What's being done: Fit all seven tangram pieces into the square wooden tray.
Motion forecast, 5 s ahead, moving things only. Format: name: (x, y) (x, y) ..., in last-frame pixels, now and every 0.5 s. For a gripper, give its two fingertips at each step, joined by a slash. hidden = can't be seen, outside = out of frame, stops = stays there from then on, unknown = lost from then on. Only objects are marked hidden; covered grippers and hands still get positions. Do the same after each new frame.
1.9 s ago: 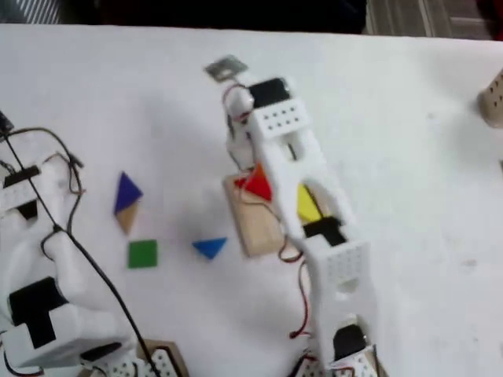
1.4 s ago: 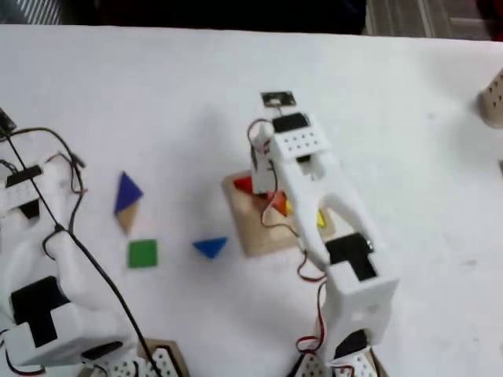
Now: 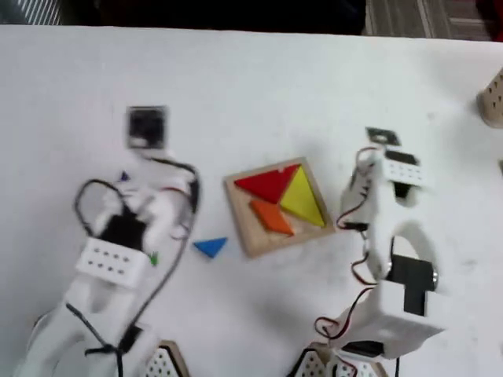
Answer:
left gripper: (151, 208)/(162, 211) (229, 221)/(238, 226) (262, 218)/(270, 222) (275, 222)/(282, 227) (266, 218)/(273, 223) (256, 214)/(264, 218) (253, 209)/(260, 213) (265, 208)/(273, 213) (264, 206)/(271, 210) (258, 204)/(265, 207) (252, 201)/(259, 204)
right gripper: (346, 214)/(358, 217) (358, 212)/(367, 215) stops

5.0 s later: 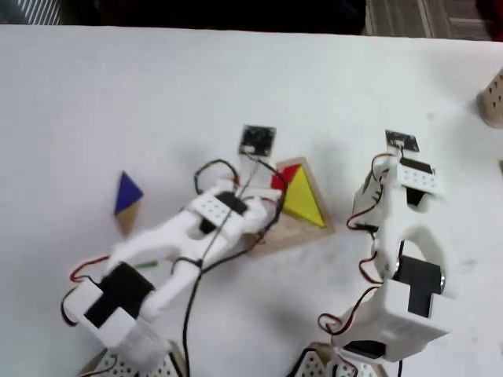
left gripper: (252, 201)/(259, 204) (250, 208)/(257, 212) (247, 215)/(255, 219) (244, 216)/(252, 220) (242, 215)/(250, 219) (241, 211)/(248, 214) (239, 206)/(246, 209) (242, 201)/(249, 204) (251, 195)/(259, 198) (242, 196)/(250, 199) (231, 196)/(239, 198)

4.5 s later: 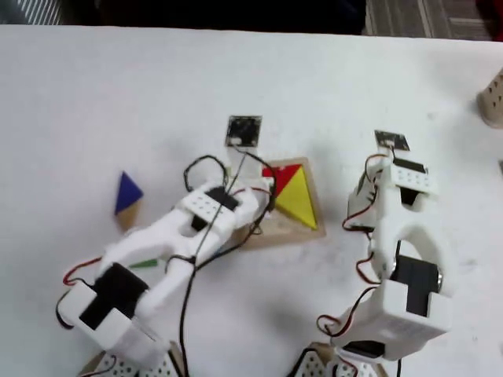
left gripper: (242, 196)/(250, 199) (231, 196)/(239, 198) (211, 194)/(219, 196) (170, 193)/(179, 194) (76, 198)/(86, 196) (54, 205)/(66, 202) (69, 200)/(86, 199) (102, 198)/(122, 201) (115, 196)/(138, 200) (116, 197)/(137, 204) (122, 202)/(140, 210)

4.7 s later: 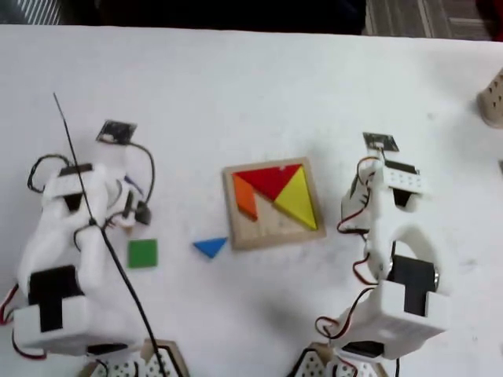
small tan triangle: (127, 217) (135, 219) (140, 221) (141, 222) (142, 223) (142, 224) (145, 224) hidden hidden hidden hidden
left gripper: (116, 200)/(137, 207) (126, 203)/(143, 212) (131, 205)/(147, 217) (131, 204)/(147, 222) (130, 204)/(147, 223) (130, 206)/(150, 221) (135, 209)/(150, 219) (137, 208)/(147, 216) (145, 204)/(155, 211) (194, 198)/(205, 205) (234, 193)/(244, 201)

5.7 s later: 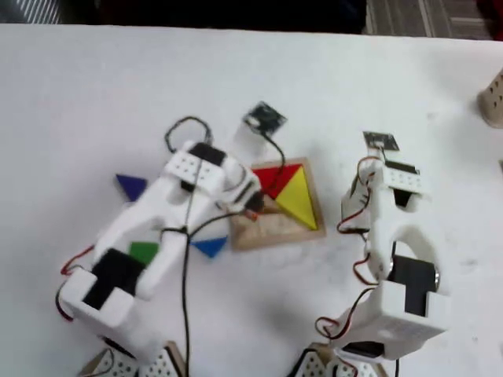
small tan triangle: (263, 203) (264, 204) (265, 204) (265, 203) (265, 203) (266, 206) (266, 211) (265, 216) (265, 222) stops
left gripper: (244, 188)/(255, 203) (193, 195)/(205, 202) (158, 196)/(170, 198) (148, 192)/(160, 194) stops
right gripper: (343, 217)/(352, 220) (345, 216)/(355, 219) (331, 207)/(340, 208) (283, 197)/(291, 192) (269, 208)/(276, 203) (269, 212)/(276, 207) (270, 221)/(277, 215) (268, 221)/(275, 215) (267, 232)/(275, 226) (267, 238)/(274, 232) (265, 237)/(272, 232)

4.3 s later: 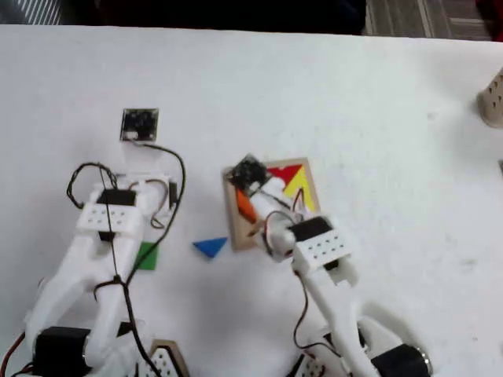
small tan triangle: (264, 225) (264, 225) (265, 225) (266, 226) (268, 227) (271, 226) (272, 224) (272, 221) (272, 218) (273, 213) (270, 211)
right gripper: (267, 238)/(274, 232) (266, 237)/(273, 232) (264, 237)/(271, 231) (269, 233)/(277, 227) (280, 226)/(287, 221) (280, 226)/(287, 221) (271, 231)/(278, 226) (273, 227)/(280, 221) (279, 220)/(286, 214) (281, 232)/(288, 226) (272, 230)/(279, 225)

